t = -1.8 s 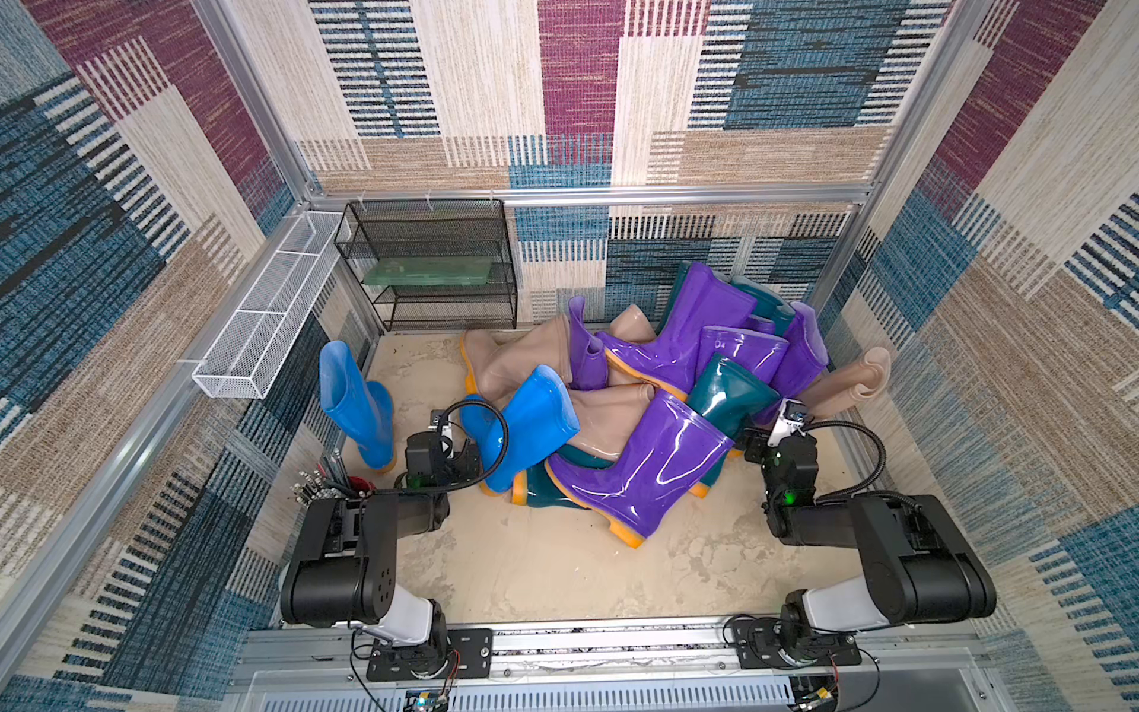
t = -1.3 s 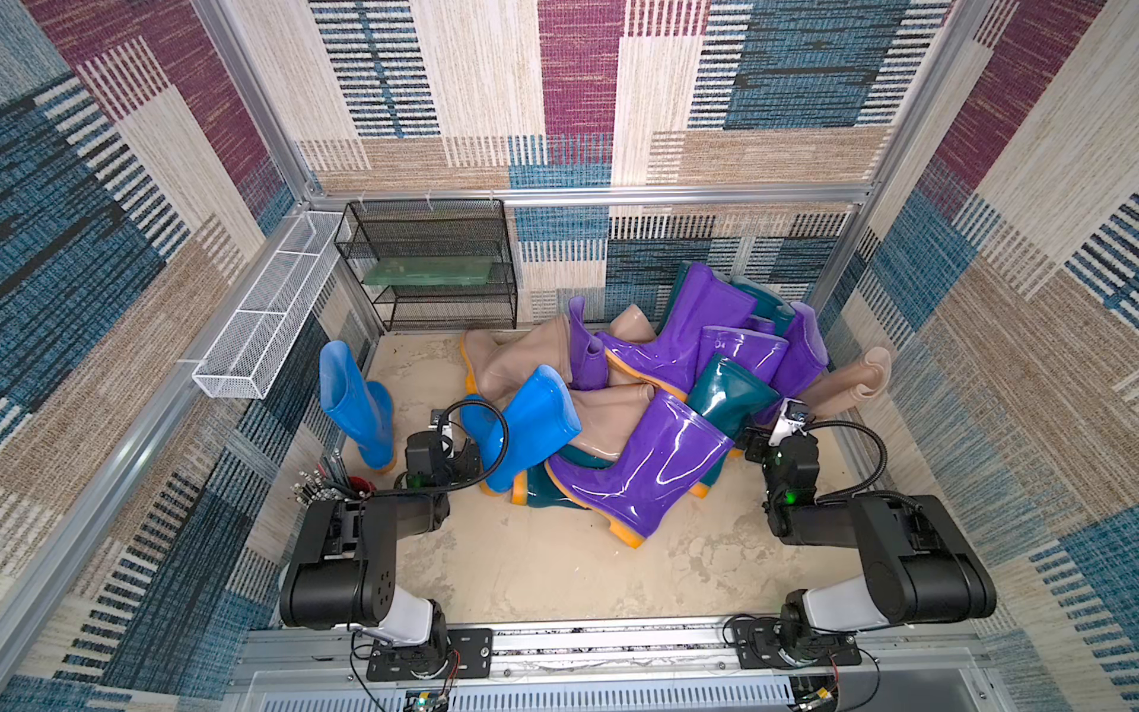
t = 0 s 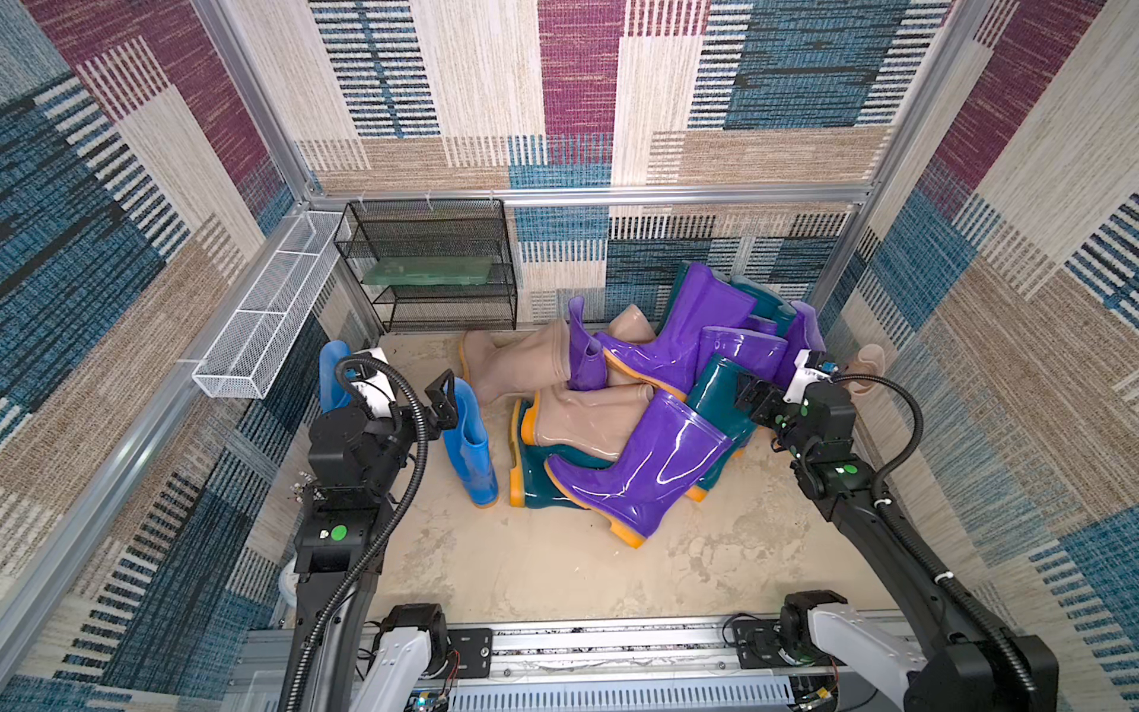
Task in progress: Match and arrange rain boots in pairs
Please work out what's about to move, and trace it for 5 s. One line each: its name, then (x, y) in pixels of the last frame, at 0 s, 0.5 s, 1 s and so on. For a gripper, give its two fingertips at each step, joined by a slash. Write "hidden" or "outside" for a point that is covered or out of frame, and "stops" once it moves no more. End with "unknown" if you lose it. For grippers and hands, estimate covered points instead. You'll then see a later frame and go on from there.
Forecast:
blue rain boot: (356, 404) (357, 405) (360, 408) (367, 406) (387, 397) (388, 393) (384, 391) (382, 389) (378, 385) stops
robot's left gripper: (398, 381)/(450, 373) (347, 374)/(402, 354) (319, 425)/(369, 404) (348, 397)/(349, 396) (386, 365)/(388, 365) (383, 361)/(386, 361) (355, 376)/(358, 375) (347, 385)/(374, 379) (391, 369)/(425, 361) (469, 409)/(495, 404) (456, 397)/(484, 393)
robot's right gripper: (737, 375)/(775, 390) (676, 378)/(716, 378) (651, 390)/(690, 386) (649, 387)/(688, 383) (651, 388)/(692, 385) (649, 388)/(689, 385) (647, 386)/(687, 382) (644, 387)/(683, 382) (643, 389)/(683, 383) (642, 396)/(682, 389) (642, 400)/(682, 394)

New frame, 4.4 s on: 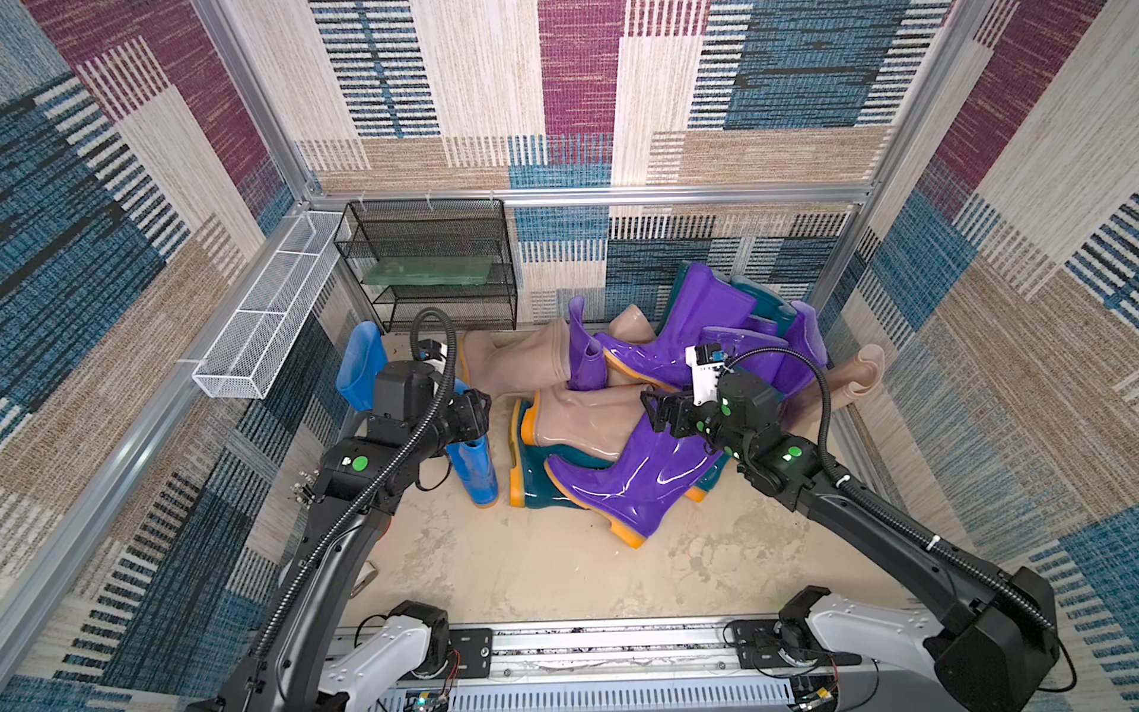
blue rain boot: (464, 440) (464, 440) (464, 440) (458, 435) (424, 413) (438, 397) (420, 381) stops
robot's left gripper: (462, 404)/(489, 399) (456, 408)/(484, 404) (453, 416)/(481, 411) (441, 417)/(445, 416) (415, 383)/(418, 383) (411, 367)/(414, 368) (393, 352)/(397, 352) (399, 364)/(403, 363) (396, 363)/(400, 363) (389, 352)/(403, 350) (414, 329)/(443, 327)

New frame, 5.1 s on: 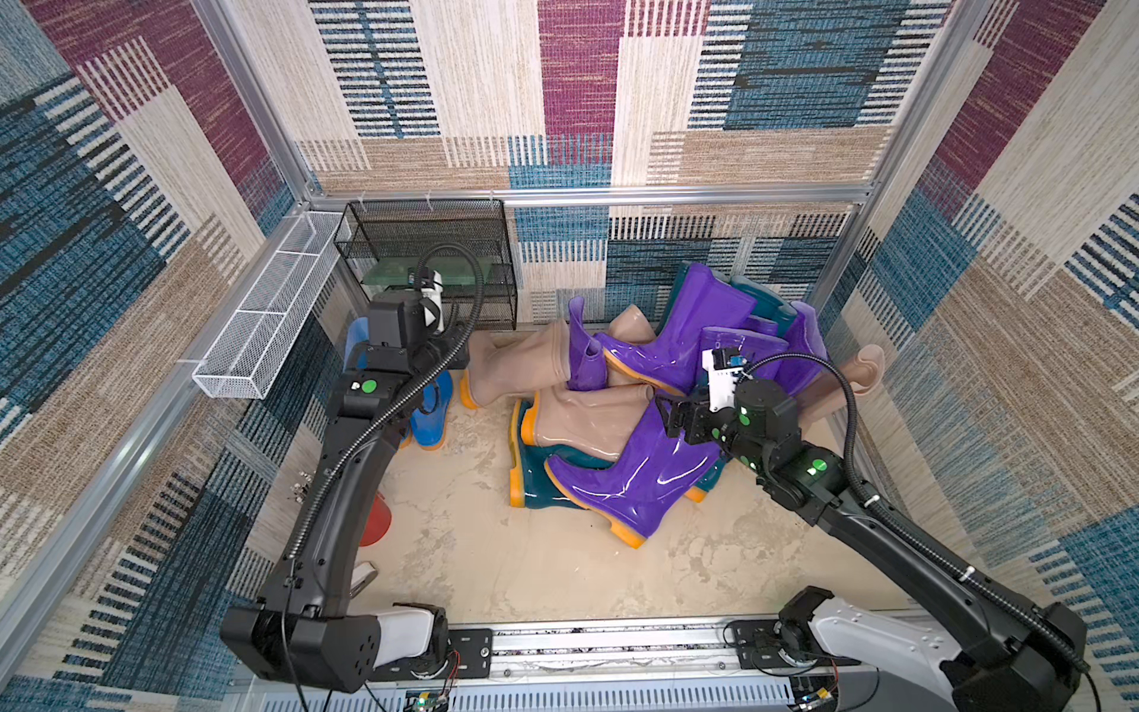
large purple rain boot: (643, 470) (643, 470) (643, 470) (639, 470) (621, 473) (615, 493) (630, 507) (658, 515) (680, 521) (683, 526) (685, 529)
robot's left gripper: (435, 329)/(464, 329) (550, 437)/(574, 445) (559, 460)/(582, 467) (565, 460)/(586, 467) (555, 446)/(577, 453) (571, 445)/(592, 452) (590, 455)/(612, 464) (628, 478)/(650, 490) (636, 485)/(659, 499) (541, 410)/(575, 418) (528, 388)/(558, 400)
robot's right gripper: (657, 397)/(699, 391) (705, 430)/(743, 438) (688, 454)/(718, 463) (685, 452)/(696, 453) (664, 461)/(666, 460) (664, 498)/(665, 496) (686, 517)/(688, 515) (708, 508)/(711, 507) (720, 490)/(745, 490) (711, 449)/(756, 447) (655, 398)/(699, 396)

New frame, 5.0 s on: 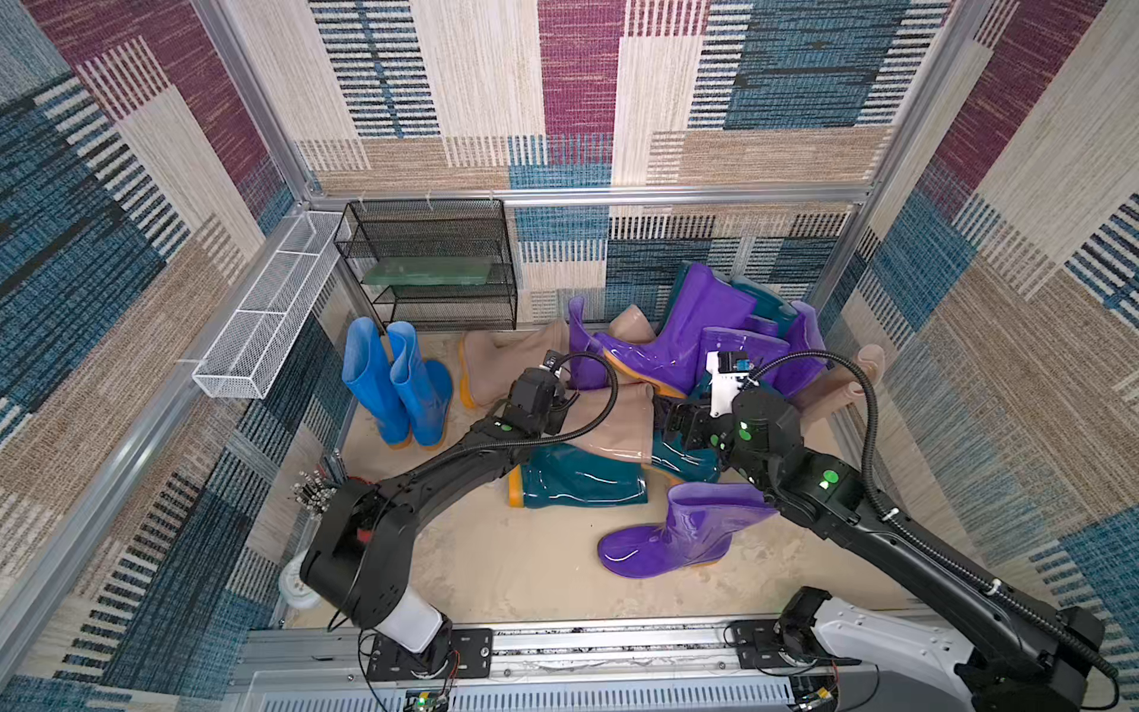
beige rain boot: (514, 363) (509, 363) (500, 358) (482, 370) (466, 384) (463, 390) stops
beige rain boot: (586, 415) (586, 415) (586, 415) (586, 415) (586, 415) (586, 415) (586, 415) (584, 411) (583, 409) (579, 406) (567, 399)
robot's left gripper: (528, 388)/(558, 400) (544, 373)/(548, 375) (515, 366)/(517, 366) (471, 384)/(473, 384) (430, 396)/(432, 396) (417, 400)/(440, 395) (524, 404)/(553, 412) (601, 444)/(622, 466) (621, 444)/(629, 454) (610, 432)/(611, 434) (563, 411)/(565, 412)
robot's right gripper: (655, 398)/(699, 396) (653, 390)/(693, 390) (642, 394)/(677, 392) (634, 398)/(667, 394) (627, 405)/(659, 399) (577, 423)/(609, 409) (618, 397)/(655, 390) (652, 396)/(692, 392) (661, 405)/(701, 403) (659, 406)/(697, 402) (643, 400)/(678, 394)

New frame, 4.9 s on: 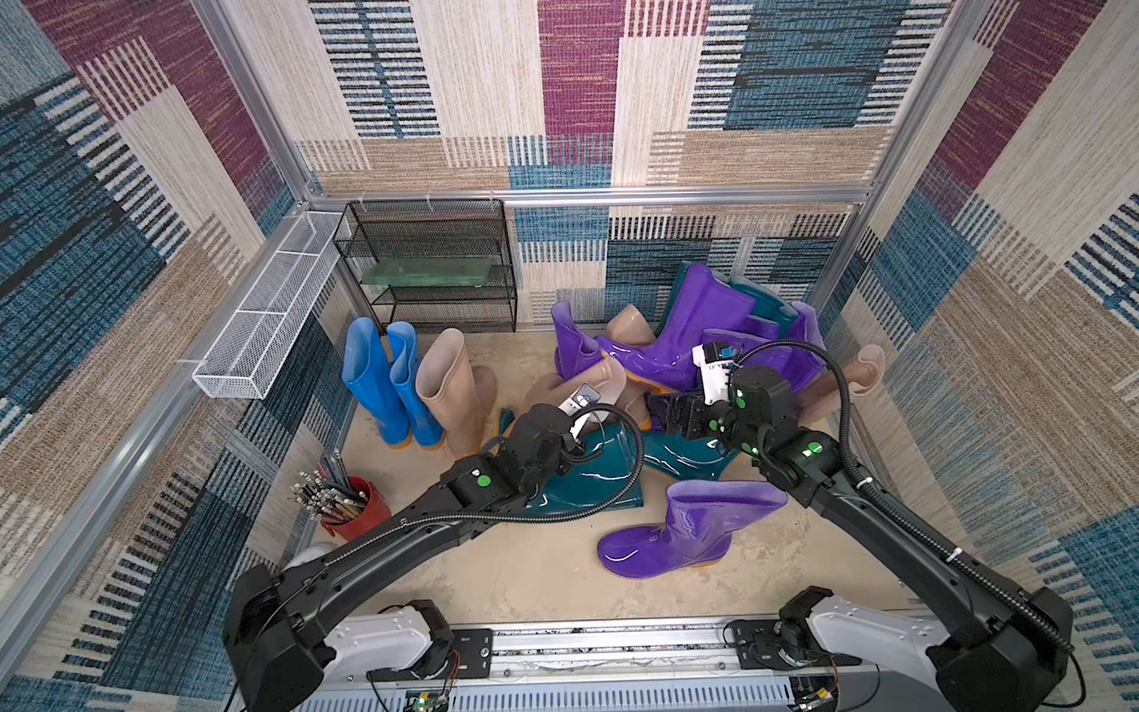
beige rain boot: (569, 399) (555, 399) (535, 387) (513, 357) (516, 344) (525, 346) (538, 354) (544, 363) (540, 379) stops
robot's left gripper: (568, 415)/(570, 417) (537, 395)/(539, 396) (506, 348)/(509, 349) (487, 321)/(490, 321) (500, 300)/(503, 300) (512, 311)/(514, 311) (533, 320)/(535, 319) (538, 352)/(540, 351) (480, 334)/(523, 325) (431, 359)/(467, 355) (459, 346)/(461, 346)
robot's right gripper: (649, 400)/(684, 394) (604, 416)/(638, 403) (586, 409)/(620, 396) (579, 401)/(612, 390) (580, 400)/(611, 390) (587, 401)/(617, 393) (584, 406)/(615, 397) (587, 409)/(619, 400) (556, 402)/(594, 388) (522, 379)/(553, 369) (527, 356)/(529, 355)

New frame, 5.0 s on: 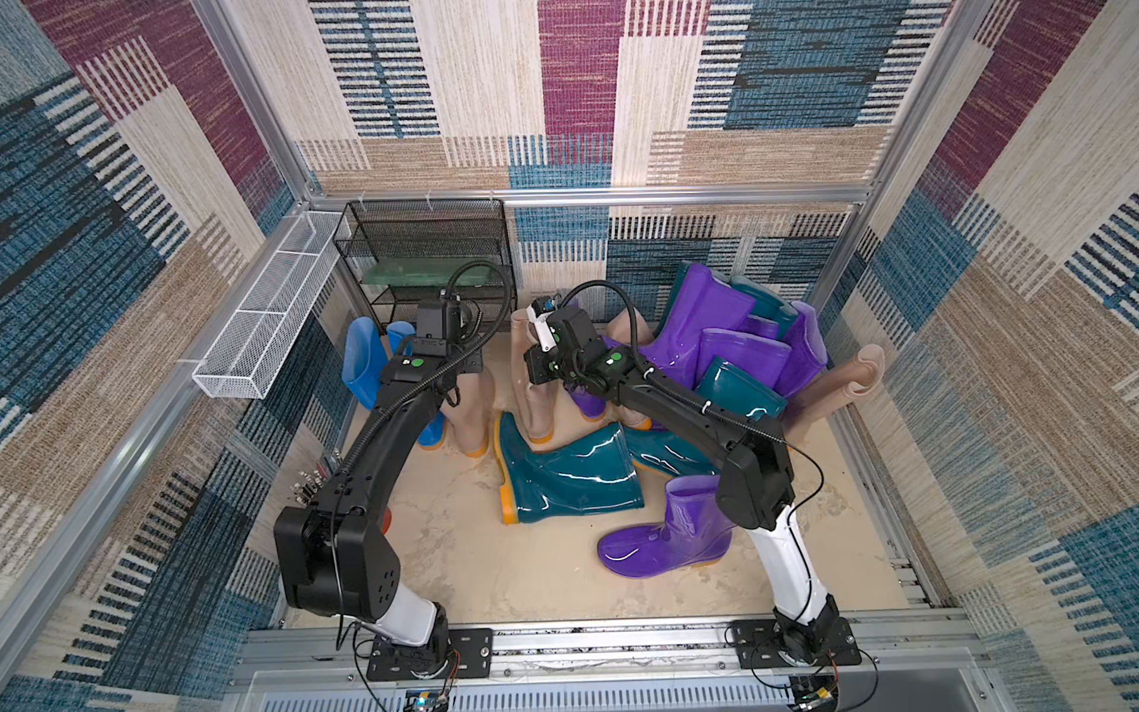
dark teal rain boot: (564, 473) (564, 473) (564, 473) (563, 472) (563, 470) (562, 470) (562, 470) (556, 468) (549, 468) (544, 473) (535, 482)
robot's left gripper: (459, 346)/(461, 346) (448, 334)/(482, 334) (536, 403)/(562, 415) (595, 497)/(611, 518) (618, 505)/(627, 517) (614, 499)/(615, 500) (618, 491)/(636, 516) (615, 486)/(616, 488) (606, 470)/(608, 471) (566, 480)/(575, 484) (537, 485)/(549, 490)
robot's right gripper: (527, 356)/(529, 355) (512, 367)/(543, 357) (561, 348)/(598, 338) (673, 382)/(712, 380) (679, 394)/(718, 393) (681, 392)/(718, 390) (680, 394)/(723, 392) (681, 396)/(723, 394) (673, 390)/(712, 387) (620, 387)/(657, 376) (578, 401)/(617, 385)

